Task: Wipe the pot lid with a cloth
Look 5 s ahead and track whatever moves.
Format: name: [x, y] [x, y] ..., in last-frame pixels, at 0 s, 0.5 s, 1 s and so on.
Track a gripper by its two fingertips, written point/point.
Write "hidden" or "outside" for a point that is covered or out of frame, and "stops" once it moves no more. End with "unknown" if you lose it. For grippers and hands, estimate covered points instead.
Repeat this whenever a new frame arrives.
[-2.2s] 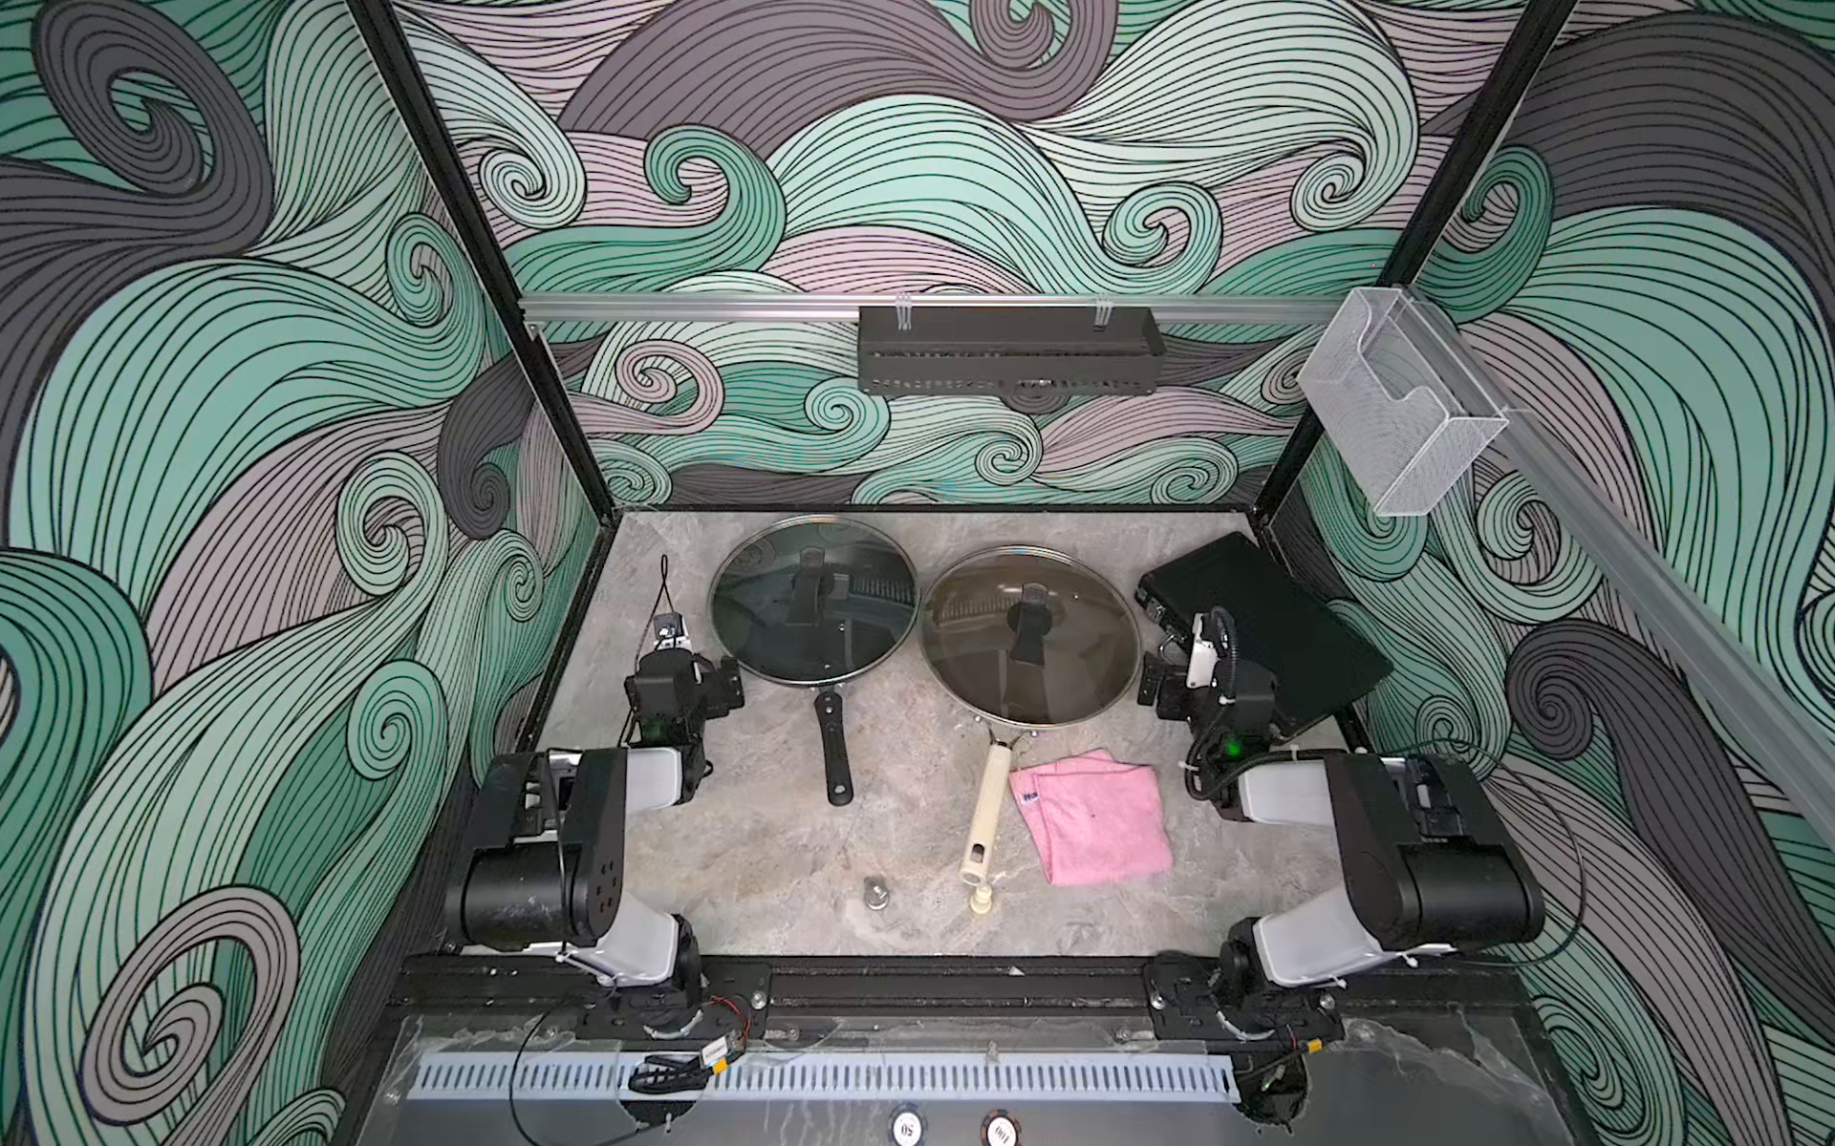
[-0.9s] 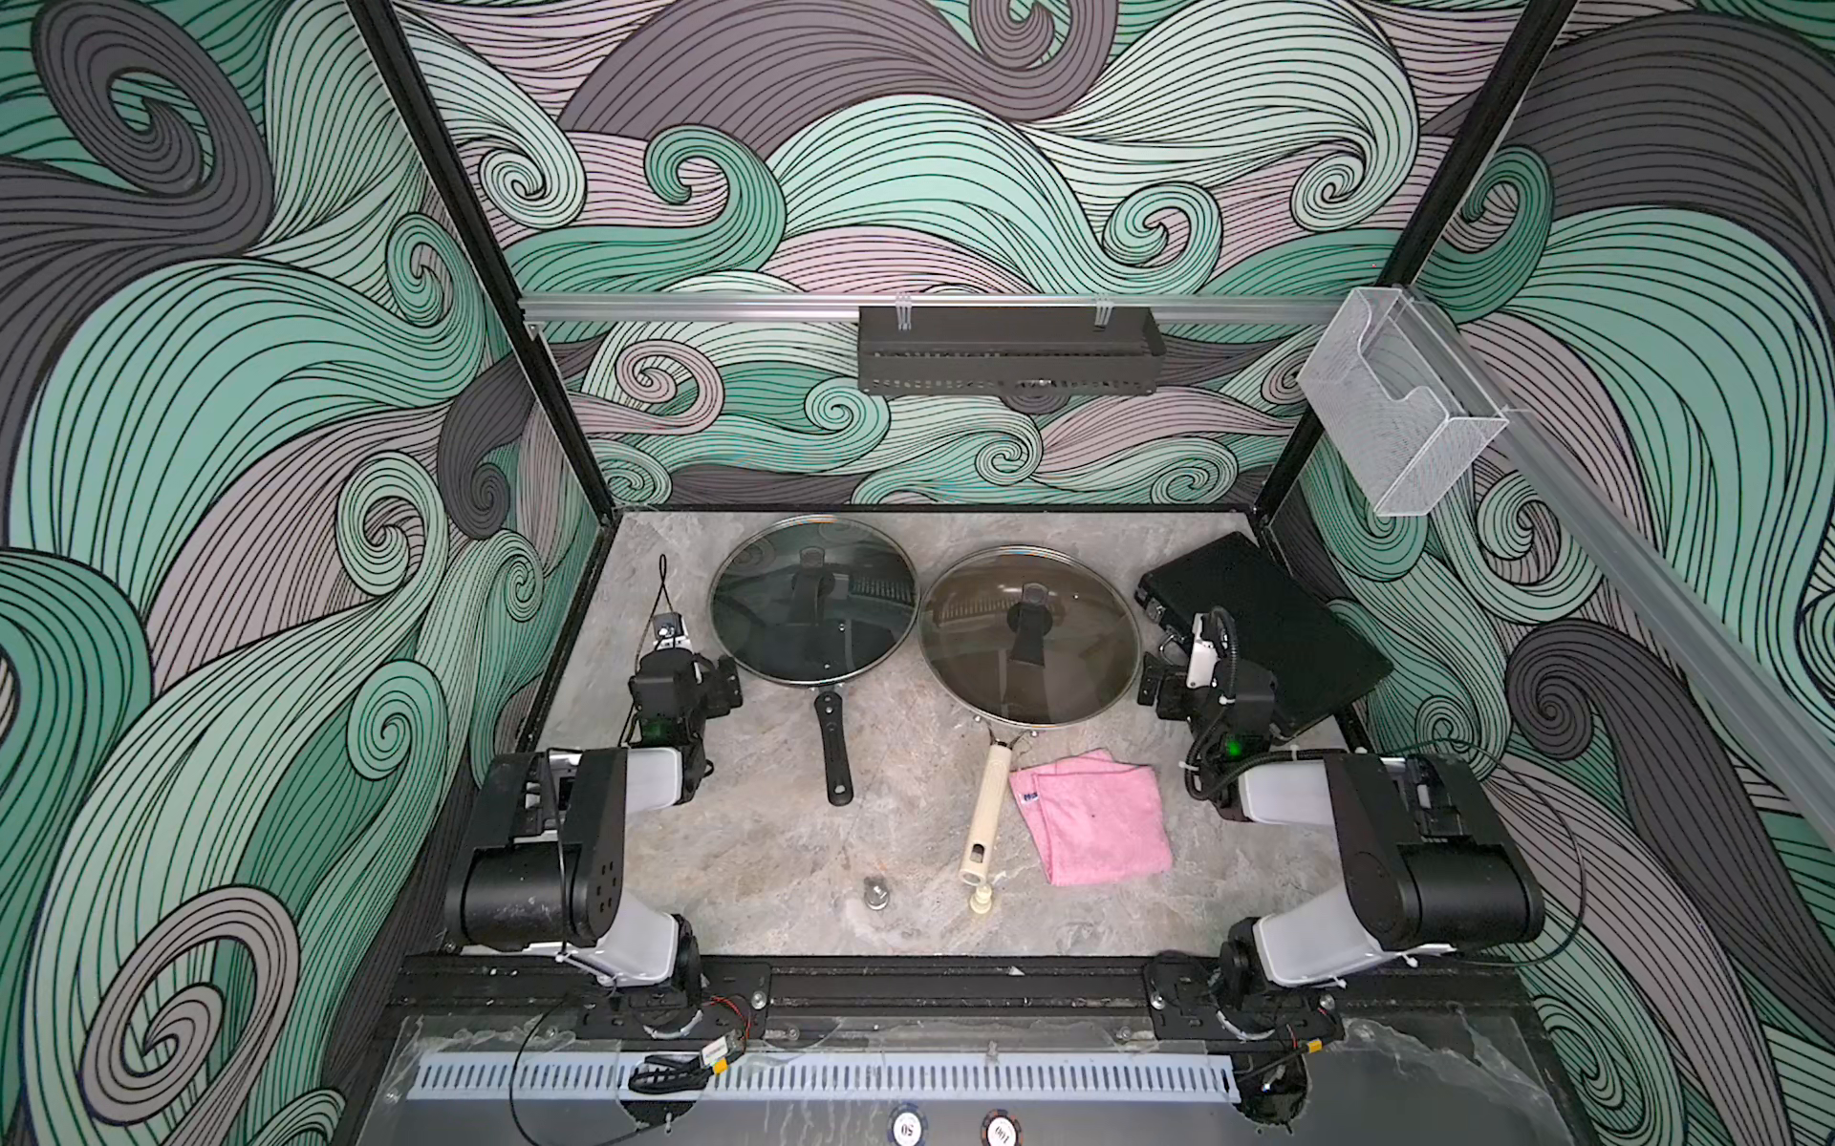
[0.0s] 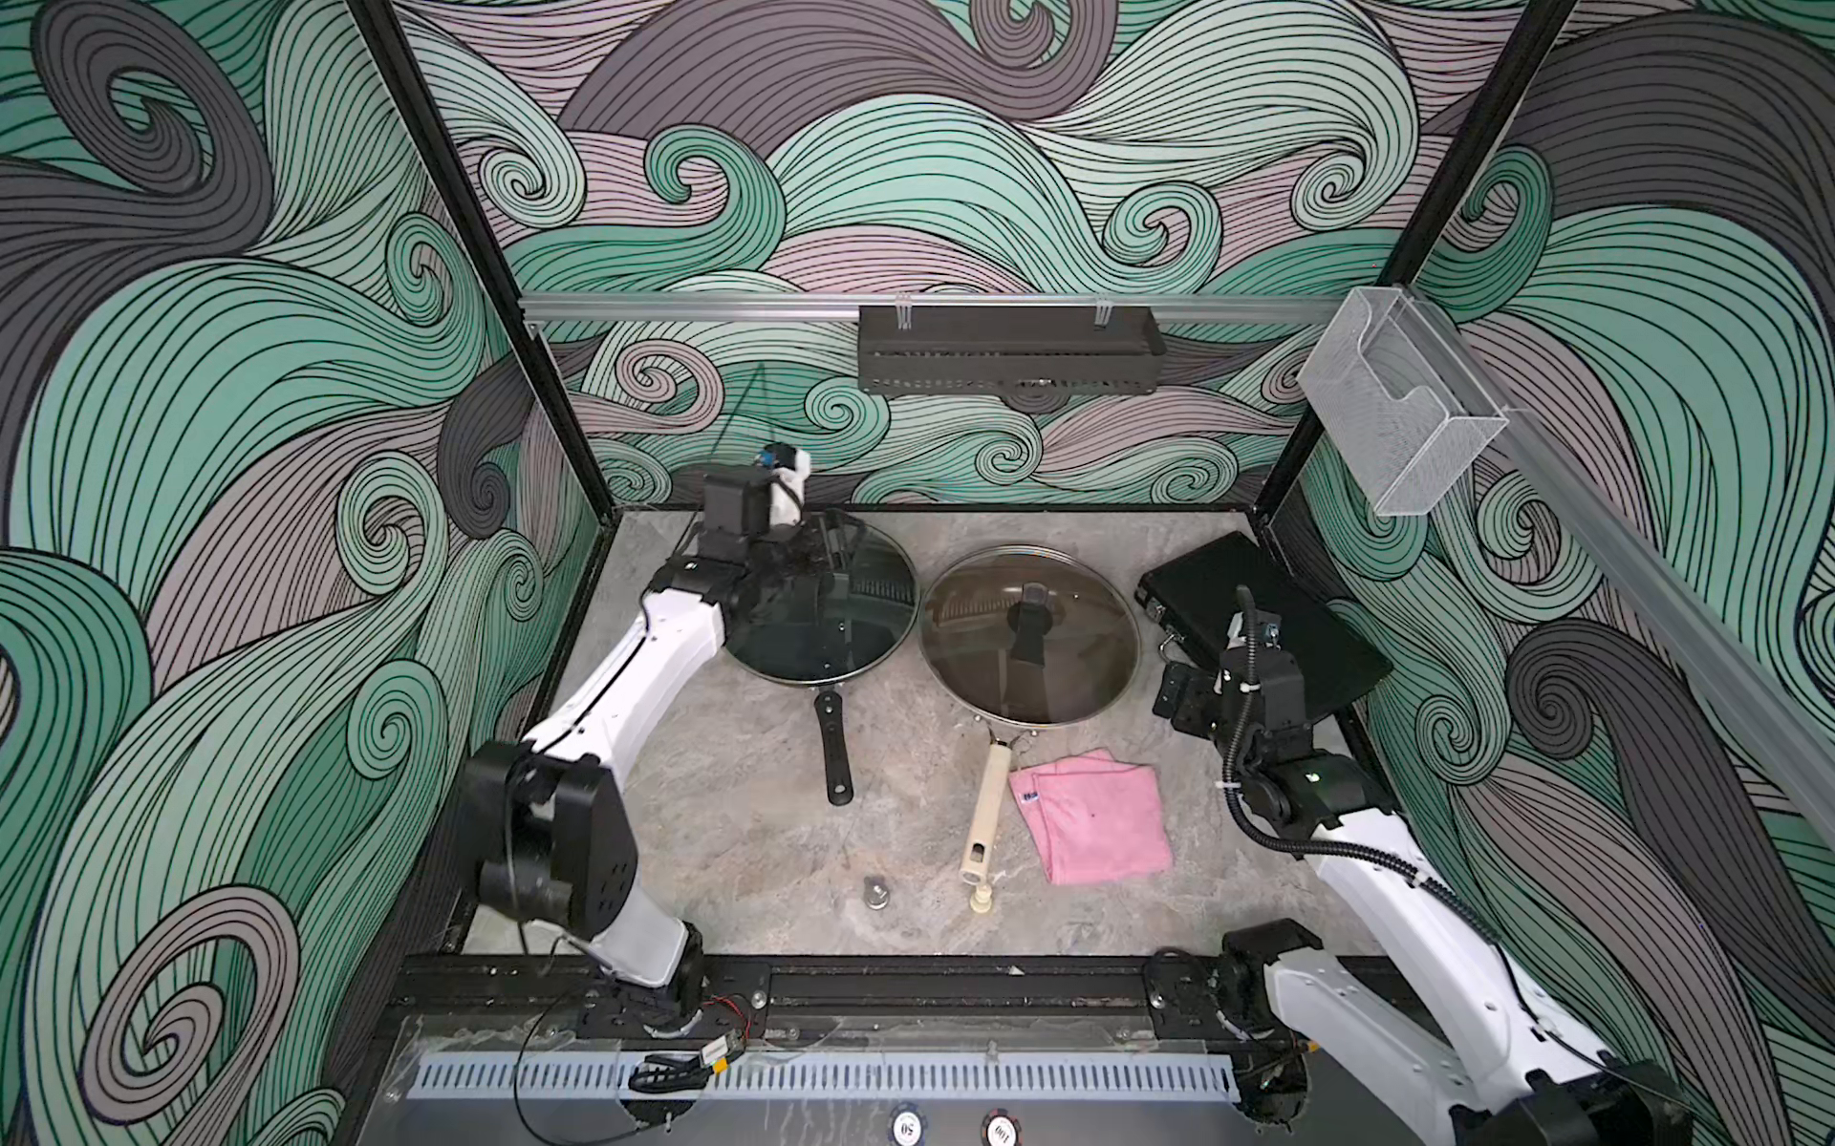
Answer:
left gripper: [849, 573]/[857, 533] [910, 596]/[926, 563] [972, 618]/[995, 592] [1021, 636]/[1049, 616] [1019, 637]/[1048, 617] [1018, 638]/[1047, 618] [1013, 637]/[1044, 625] [1008, 631]/[1039, 634] [1006, 627]/[1035, 639] [1002, 624]/[1030, 636] [991, 614]/[1020, 625]
right gripper: [1155, 711]/[1167, 668] [1145, 737]/[1156, 693] [1135, 764]/[1144, 719] [1126, 785]/[1135, 739] stops

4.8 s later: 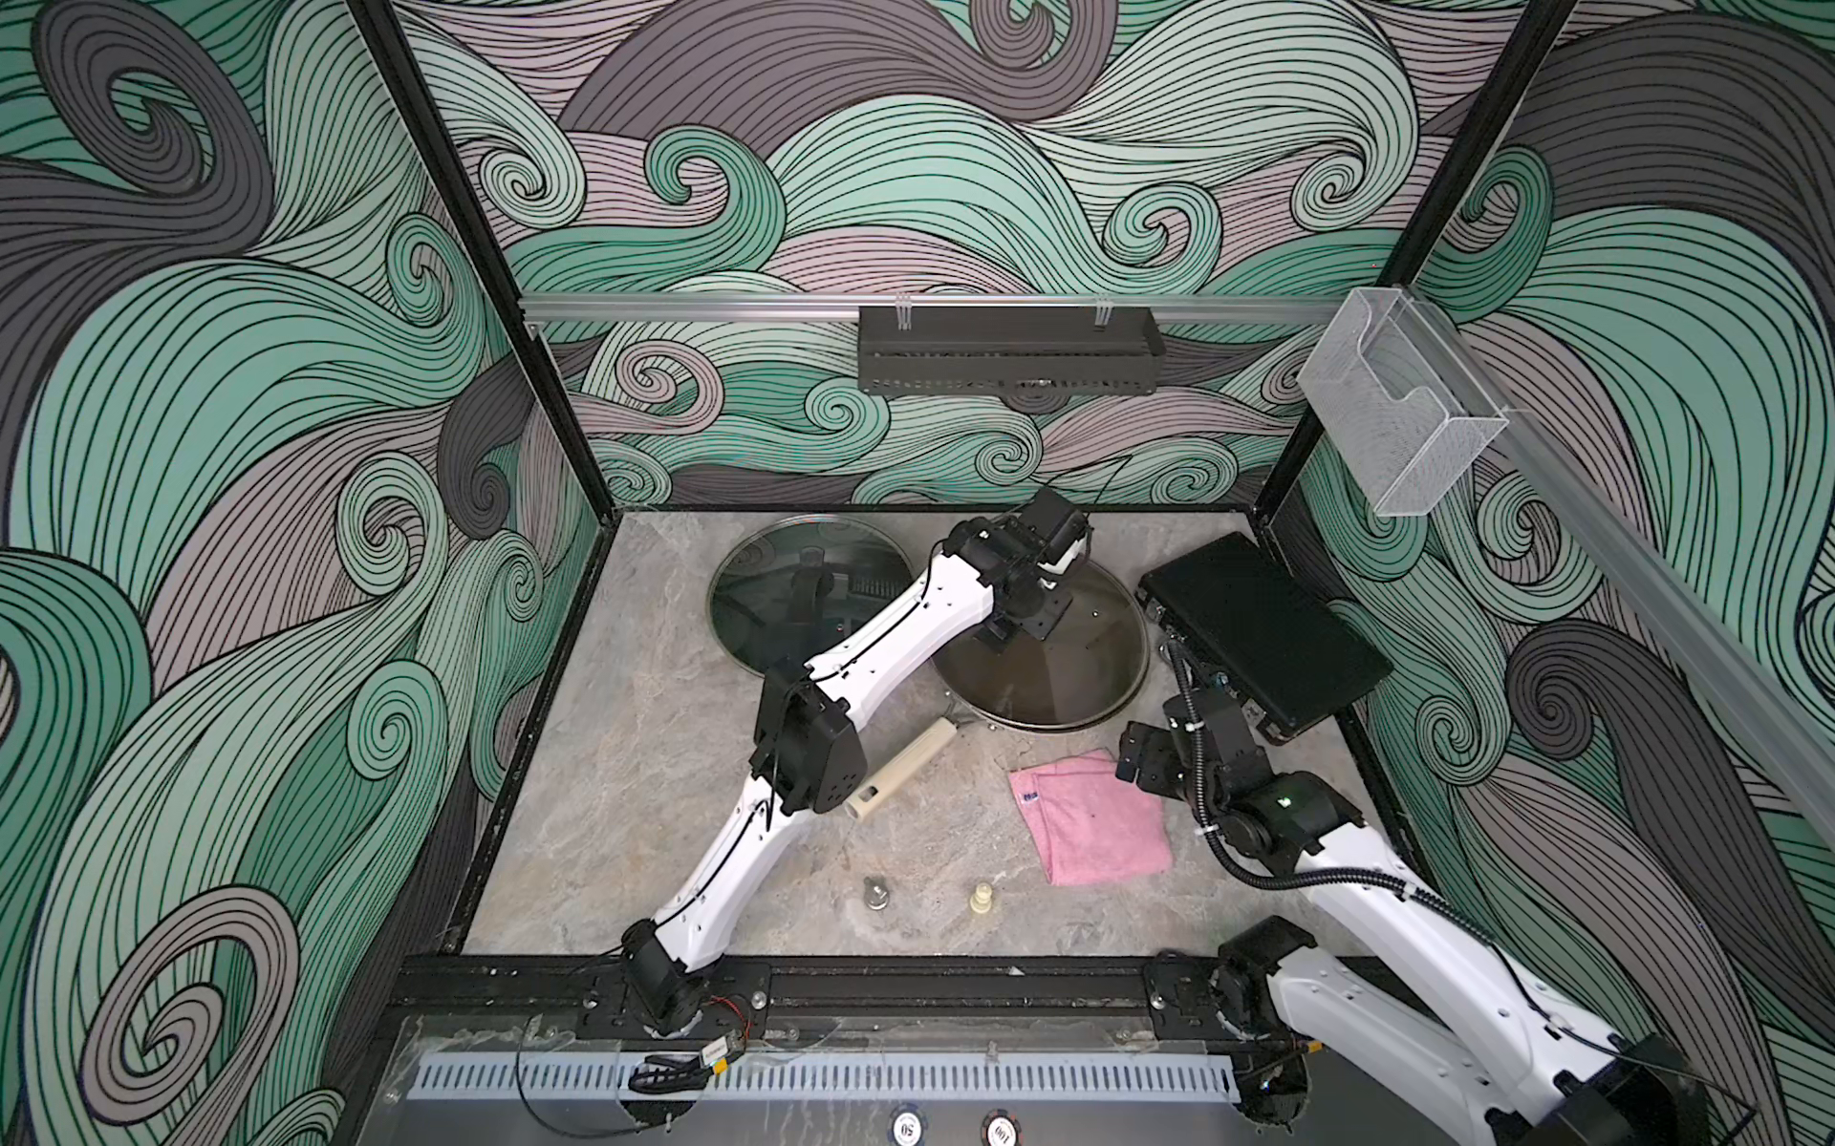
glass pot lid: [1041, 636] [1032, 610] [975, 593] [959, 592] [943, 590] [938, 587] [935, 567] [958, 558] [977, 543] [994, 520] [998, 501]
pink cloth: [1092, 817] [1092, 817] [1092, 817] [1092, 818] [1092, 819] [1087, 805] [1078, 711] [1032, 603] [1001, 524] [990, 530] [969, 564]
left gripper: [998, 622]/[1026, 633] [981, 602]/[1009, 613] [935, 587]/[963, 593] [917, 589]/[940, 583] [900, 590]/[917, 573] [895, 584]/[912, 567] [892, 573]/[903, 550] [913, 562]/[918, 538] [936, 546]/[936, 520] [951, 526]/[949, 500] [955, 507]/[949, 481]
right gripper: [1118, 774]/[1127, 728] [1118, 785]/[1124, 733] [1095, 819]/[1092, 762] [1082, 829]/[1078, 774] [1069, 839]/[1064, 785] [1078, 822]/[1075, 779] [1087, 719]/[1087, 705] [1040, 610]/[1042, 596] [1007, 527]/[1010, 515] [992, 532]/[995, 521] [972, 567]/[975, 556]

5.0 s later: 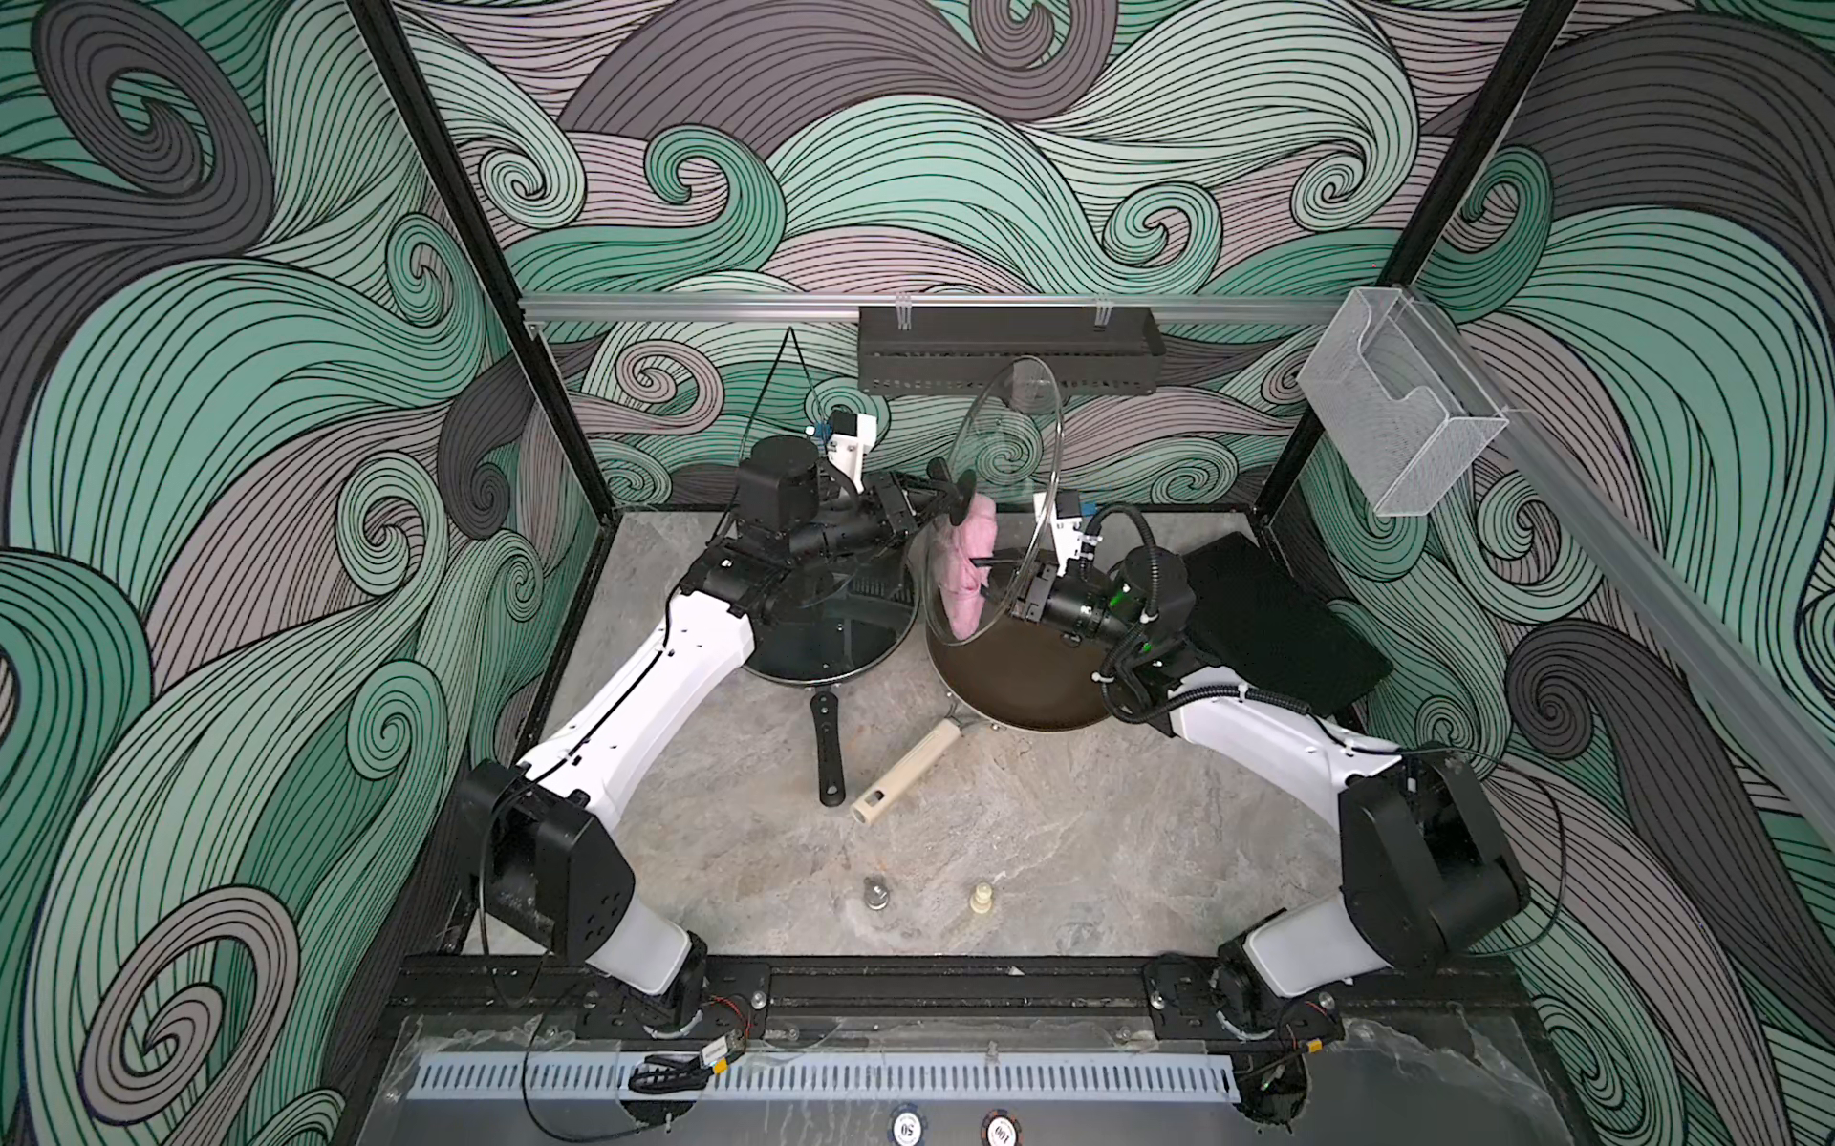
pink cloth: [969, 564] [989, 567] [992, 504] [979, 485] [964, 535] [971, 536] [976, 493] [962, 499] [970, 549] [984, 534] [975, 507]
right gripper: [972, 567]/[975, 556] [1004, 579]/[1006, 567] [1004, 513]/[1006, 499] [977, 491]/[979, 477] [961, 538]/[964, 526] [972, 541]/[975, 529] [972, 499]/[975, 485] [959, 507]/[962, 493] [971, 551]/[973, 539] [987, 540]/[990, 528] [973, 512]/[976, 500]

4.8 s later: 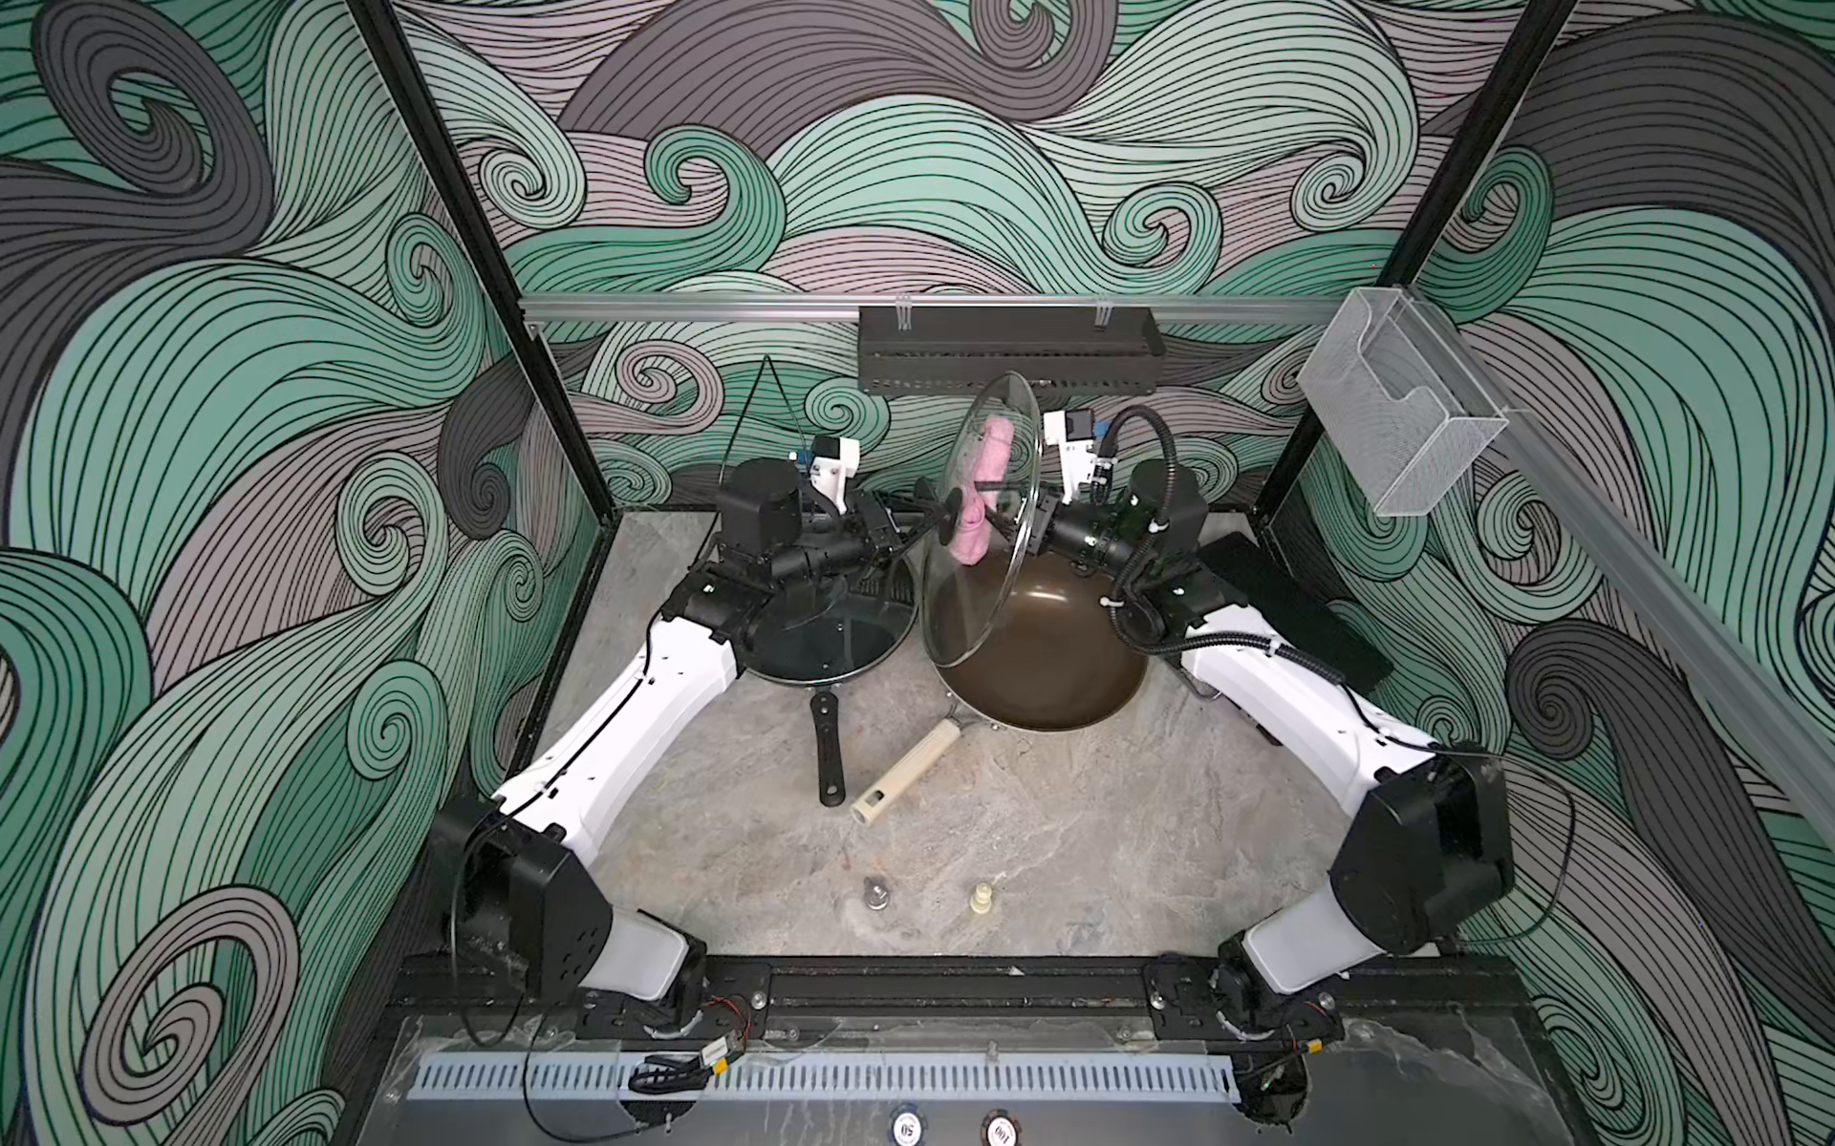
pink cloth: [981, 490] [964, 540] [975, 562] [1007, 539] [1006, 498] [993, 502] [984, 538] [997, 548] [1009, 515] [993, 514] [963, 580]
right gripper: [978, 496]/[981, 484] [963, 544]/[966, 533] [979, 567]/[982, 555] [1016, 547]/[1019, 536] [1004, 504]/[1007, 493] [985, 507]/[987, 496] [978, 542]/[981, 531] [1000, 555]/[1003, 543] [1012, 522]/[1015, 510] [985, 517]/[988, 506] [956, 585]/[959, 574]

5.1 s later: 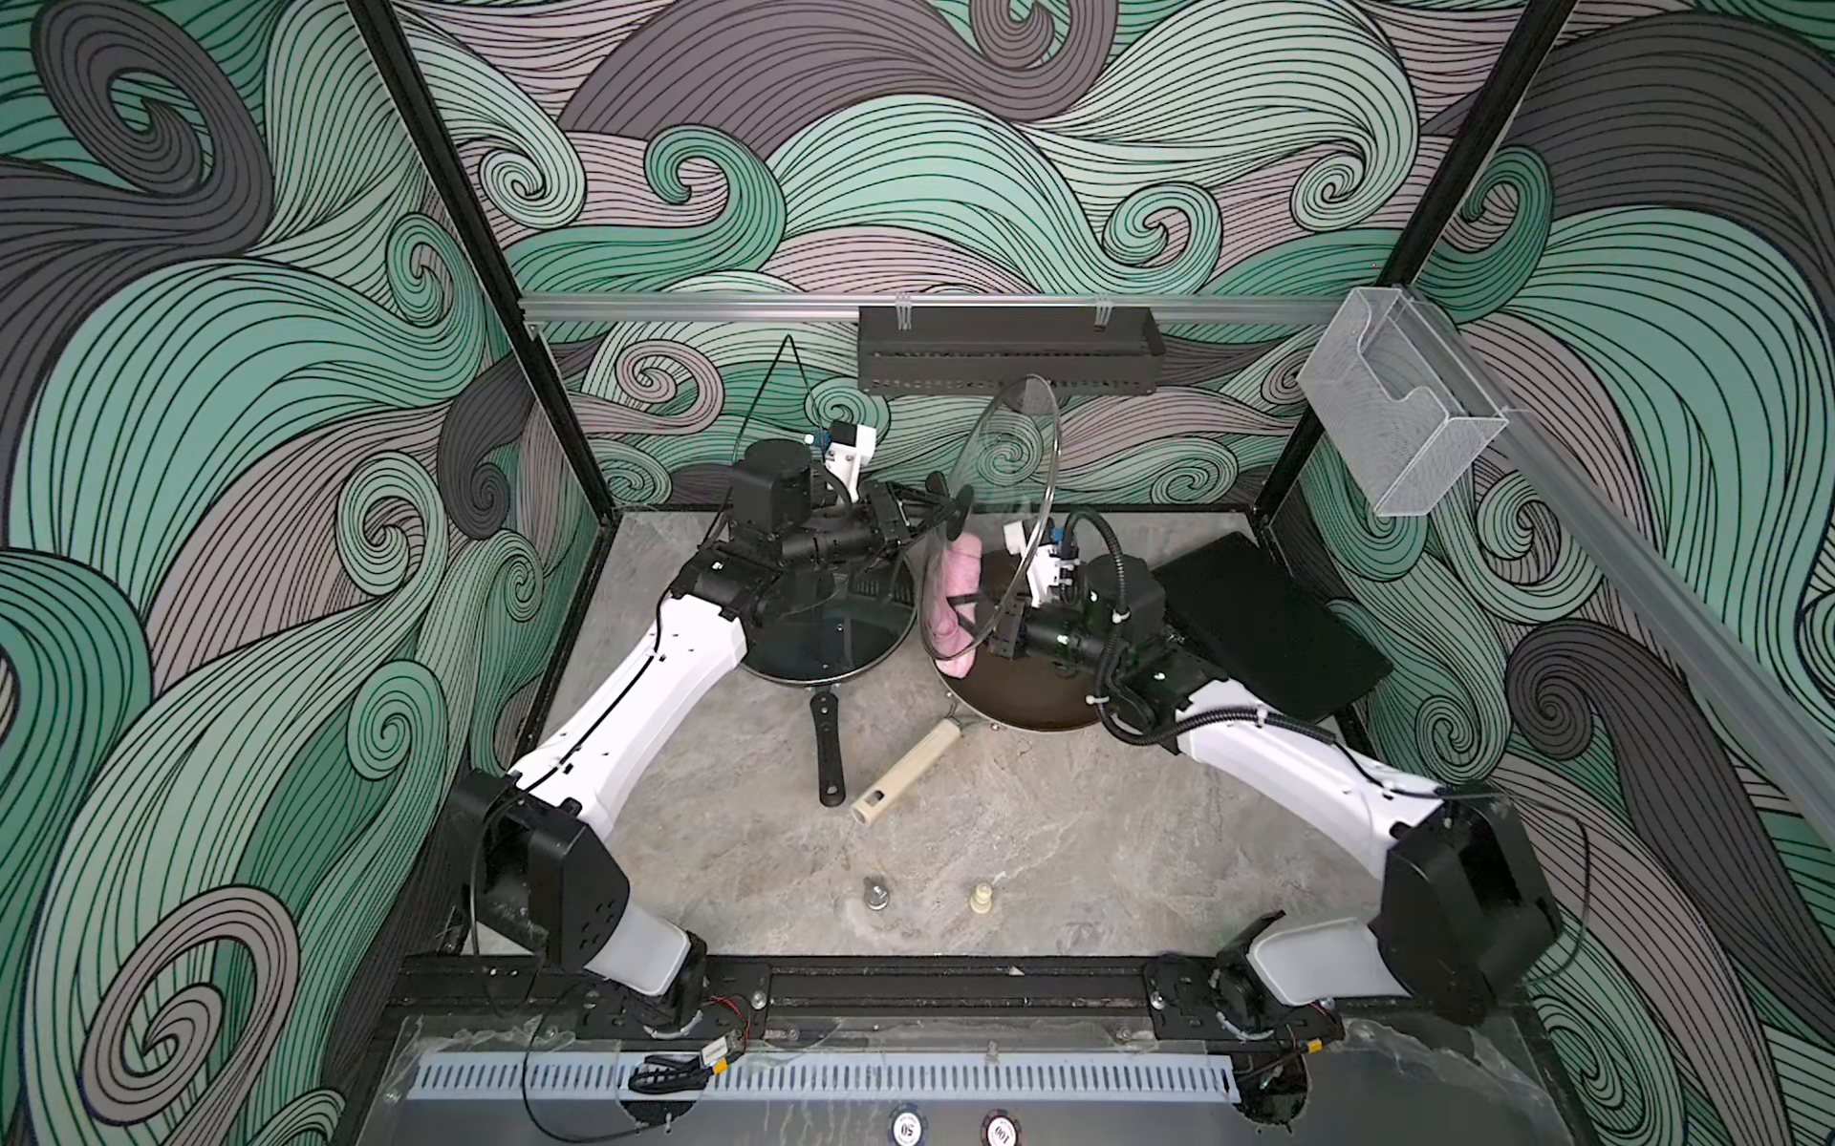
glass pot lid: [992, 519] [957, 577] [931, 608] [926, 637] [934, 658] [932, 659] [936, 663] [946, 695] [960, 722] [960, 722] [948, 700]
pink cloth: [955, 602] [1072, 624] [1070, 616] [984, 640] [994, 636] [993, 661] [993, 650] [995, 613] [956, 611] [947, 619] [976, 615]
left gripper: [952, 521]/[949, 499] [920, 571]/[921, 548] [893, 600]/[902, 577] [892, 626]/[908, 605] [897, 646]/[917, 629] [895, 647]/[915, 630] [899, 652]/[919, 635] [915, 686]/[935, 666] [935, 711]/[955, 691] [937, 713]/[957, 693] [926, 693]/[946, 673]
right gripper: [949, 607]/[952, 596] [1069, 630]/[1069, 616] [1067, 628]/[1069, 613] [978, 652]/[981, 640] [993, 645]/[996, 631] [991, 669]/[993, 657] [994, 662]/[996, 650] [999, 624]/[1001, 609] [965, 620]/[965, 605] [956, 625]/[956, 611] [974, 622]/[976, 608]

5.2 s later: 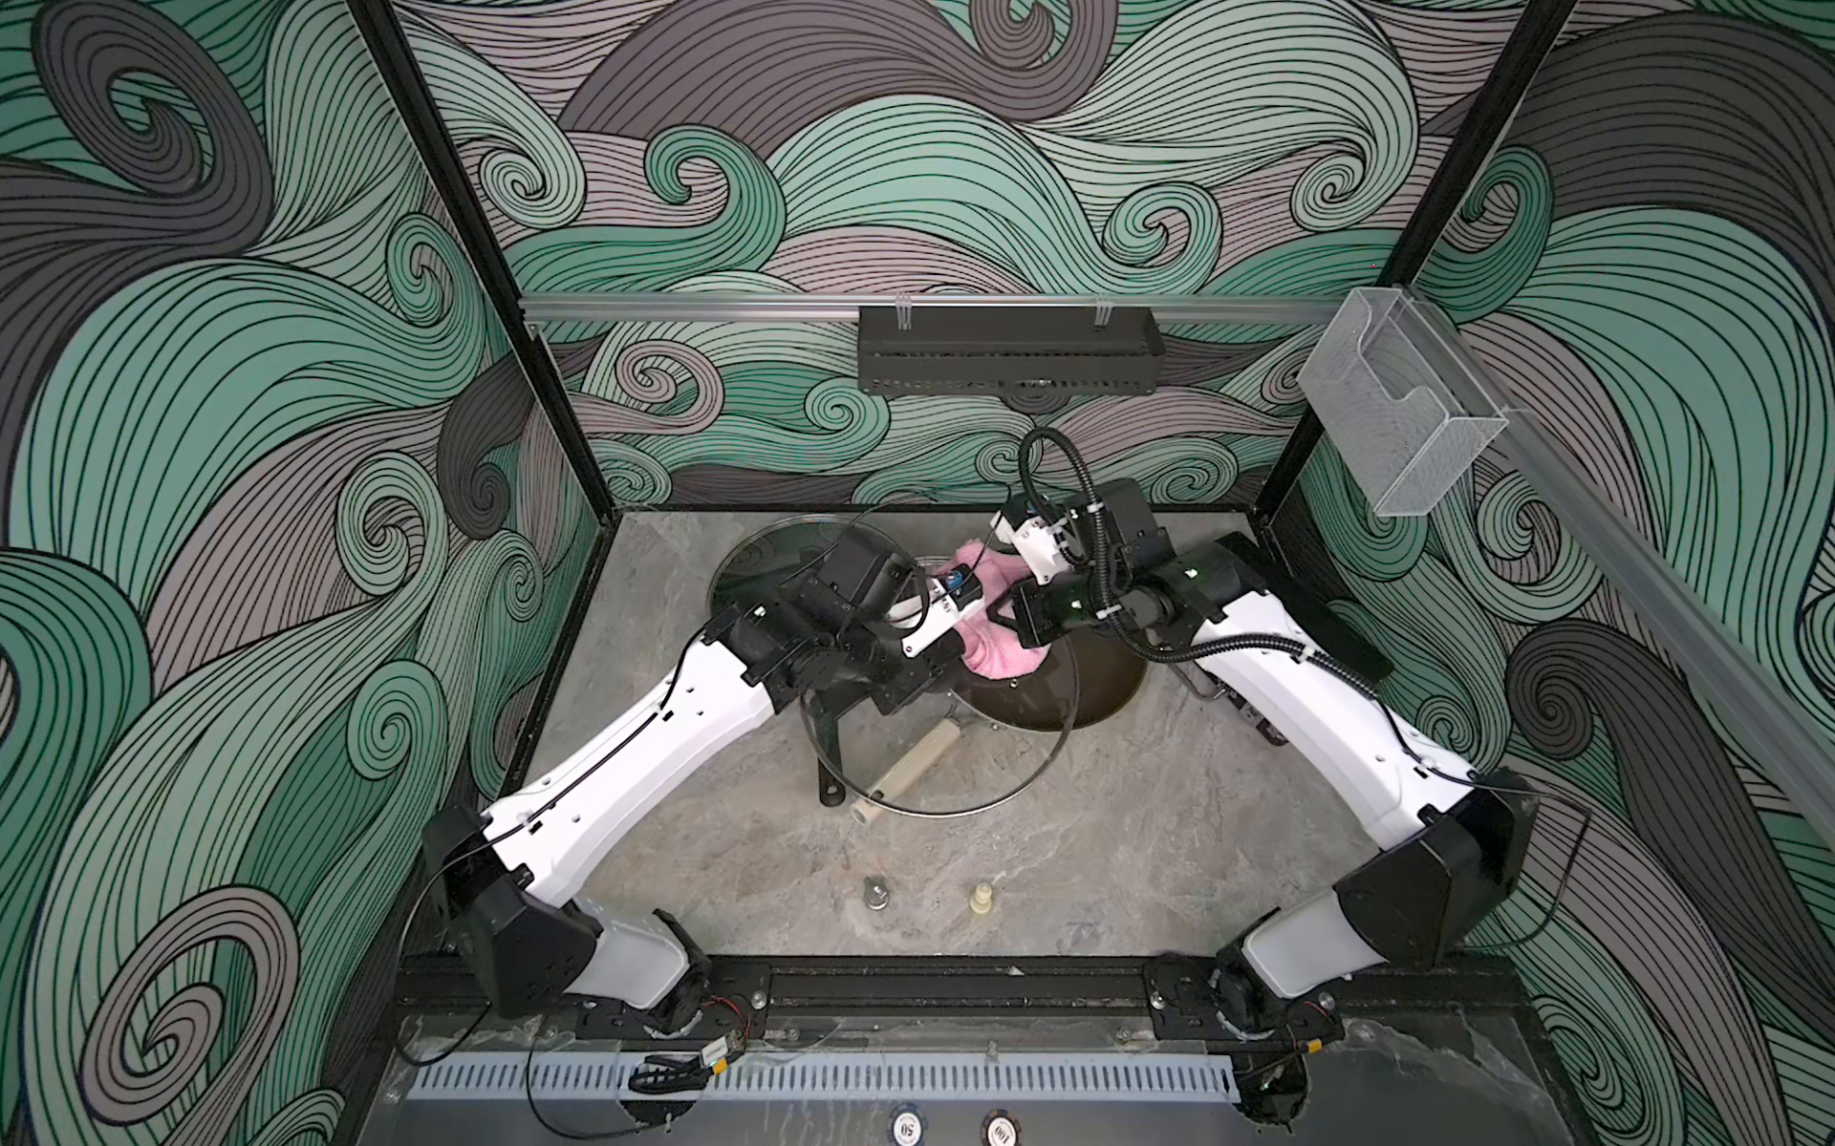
glass pot lid: [940, 685] [955, 627] [962, 609] [965, 606] [964, 608] [961, 621] [966, 652] [984, 710] stops
pink cloth: [998, 610] [1035, 645] [1002, 668] [976, 667] [965, 667] [988, 660] [1045, 629] [1026, 600] hidden hidden hidden
left gripper: [917, 679]/[938, 659] [926, 619]/[949, 607] [932, 600]/[958, 593] [932, 597]/[958, 592] [929, 598]/[955, 593] [928, 609]/[953, 601] [936, 641]/[959, 625] [960, 698]/[980, 678] [973, 710]/[992, 688] stops
right gripper: [989, 619]/[992, 605] [1038, 653]/[1041, 639] [1005, 676]/[1008, 662] [978, 674]/[981, 660] [969, 674]/[972, 660] [993, 670]/[996, 655] [1047, 641]/[1049, 626] [1023, 611]/[1024, 596] [985, 611]/[985, 597] [966, 612]/[966, 598] [958, 610]/[958, 596]

